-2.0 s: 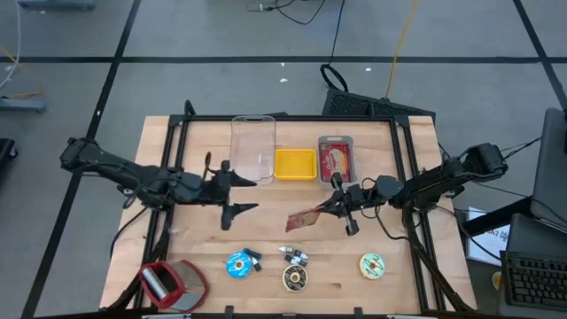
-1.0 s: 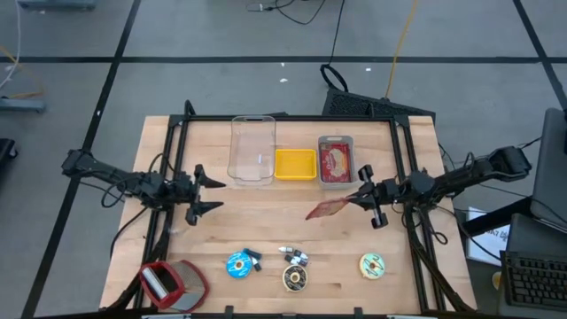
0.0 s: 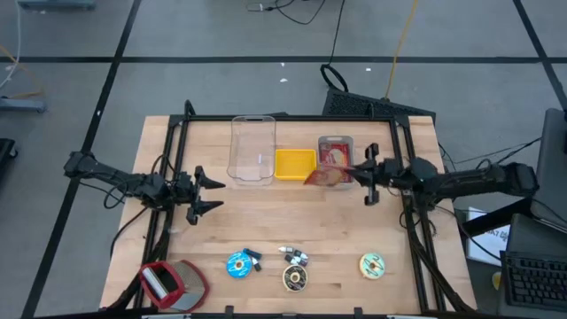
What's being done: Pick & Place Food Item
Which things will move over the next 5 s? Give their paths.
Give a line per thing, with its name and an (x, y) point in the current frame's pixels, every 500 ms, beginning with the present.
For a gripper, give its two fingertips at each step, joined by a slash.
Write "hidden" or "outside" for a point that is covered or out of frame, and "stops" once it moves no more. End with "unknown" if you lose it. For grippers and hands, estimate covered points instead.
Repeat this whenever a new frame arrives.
red snack packet: (326, 176) (334, 159) (339, 162) (339, 167) (339, 168) (338, 166) (336, 163) stops
robot's right gripper: (345, 167)/(345, 167) (345, 147)/(345, 147) (351, 150)/(351, 150) (351, 157)/(351, 157) (351, 161)/(351, 161) (351, 162)/(351, 160) (352, 146)/(356, 136) (369, 167)/(363, 157) (371, 219)/(361, 206) (363, 244)/(360, 233) (370, 267)/(370, 258)

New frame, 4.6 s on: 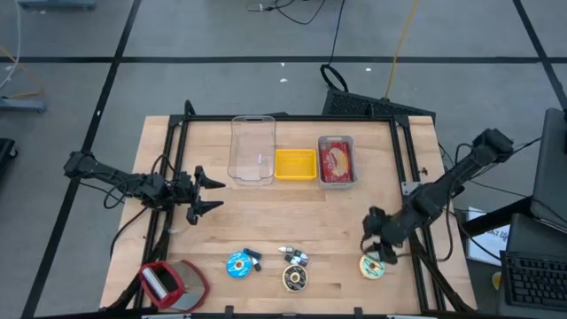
mint green donut: (372, 266) (374, 266) (376, 267) (374, 266) (373, 265) (372, 264) (348, 252) (325, 206) (311, 174) (299, 171) (295, 166)
robot's left gripper: (226, 187)/(224, 203) (226, 187)/(224, 203) (226, 186)/(224, 203) (226, 187)/(224, 203) (226, 187)/(224, 203) (226, 187)/(224, 203) (226, 187)/(224, 203) (224, 182)/(222, 198) (218, 165)/(221, 179) (220, 167)/(222, 180) (226, 166)/(230, 179)
robot's right gripper: (365, 252)/(364, 242) (369, 268)/(369, 259) (377, 269)/(377, 262) (376, 267)/(375, 258) (376, 269)/(376, 255) (373, 264)/(373, 257) (351, 256)/(350, 252) (325, 203)/(326, 200) (309, 168)/(310, 166) (297, 165)/(298, 163) (291, 151)/(292, 149)

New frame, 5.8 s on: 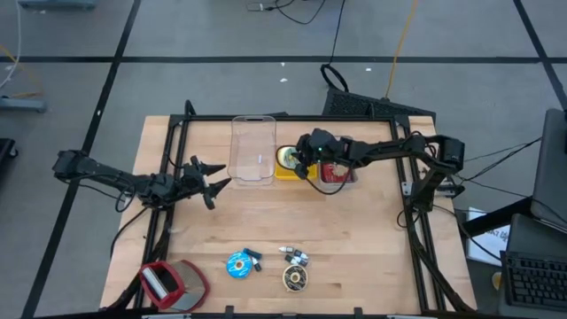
robot's right gripper: (290, 153)/(292, 151) (290, 156)/(291, 152) (289, 159)/(293, 152) (290, 161)/(294, 152) (287, 159)/(291, 149) (285, 167)/(288, 157) (282, 165)/(285, 156) (288, 159)/(291, 151) (289, 157)/(290, 154) (290, 155)/(290, 154) (291, 163)/(291, 163)

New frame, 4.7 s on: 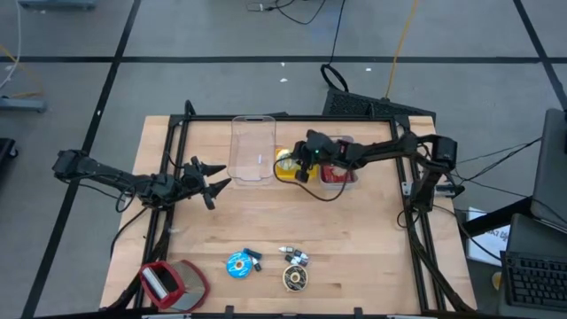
blue donut: (238, 265) (238, 265) (238, 265) (238, 265) (238, 265) (239, 265) (240, 265) (241, 260) (244, 235) (249, 205) (258, 168)
robot's left gripper: (227, 167)/(231, 179) (227, 167)/(231, 179) (227, 167)/(231, 179) (227, 167)/(231, 179) (232, 195)/(232, 209) (228, 238)/(227, 251) (236, 252)/(235, 267) (235, 247)/(237, 260) (231, 254)/(230, 256) (246, 188)/(247, 189) (254, 161)/(255, 162)
robot's right gripper: (288, 156)/(288, 156) (292, 164)/(292, 164) (291, 162)/(293, 156) (286, 171)/(287, 163) (286, 187)/(285, 179) (283, 180)/(283, 172) (282, 180)/(281, 172) (282, 182)/(281, 174) (283, 185)/(282, 177) (282, 183)/(281, 176) (268, 176)/(269, 166)

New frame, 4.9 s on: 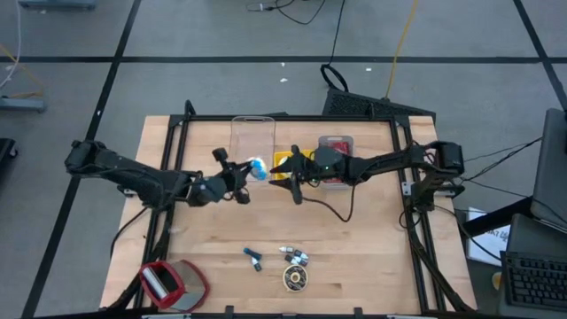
blue donut: (257, 168) (263, 167) (265, 167) (269, 167) (280, 165) (291, 163) (289, 163) (288, 164) (287, 164) (291, 160) (291, 159)
robot's left gripper: (253, 162)/(253, 163) (261, 160)/(261, 161) (263, 159)/(264, 161) (265, 161)/(268, 168) (255, 158)/(261, 178) (247, 155)/(255, 173) stops
robot's right gripper: (269, 180)/(270, 171) (269, 168)/(272, 155) (270, 168)/(272, 159) (271, 164)/(271, 164) (281, 158)/(281, 157) (293, 159)/(293, 159) (288, 166)/(288, 166) (287, 163)/(288, 161) (286, 164)/(287, 158) (290, 153)/(292, 145) (288, 170)/(289, 160)

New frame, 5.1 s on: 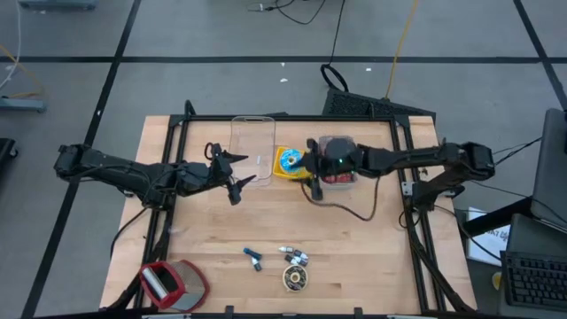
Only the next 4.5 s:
chocolate donut: (295, 278) (295, 278) (295, 278) (295, 278) (295, 278) (293, 278) (291, 254) (293, 212) (296, 191) (299, 170)
robot's right gripper: (289, 178)/(288, 168) (293, 214)/(290, 203) (293, 254)/(290, 242) (297, 276)/(293, 260) (300, 280)/(297, 266) (296, 274)/(295, 270) (295, 264)/(295, 262) (299, 192)/(300, 190) (307, 160)/(308, 160) (306, 156)/(306, 155)

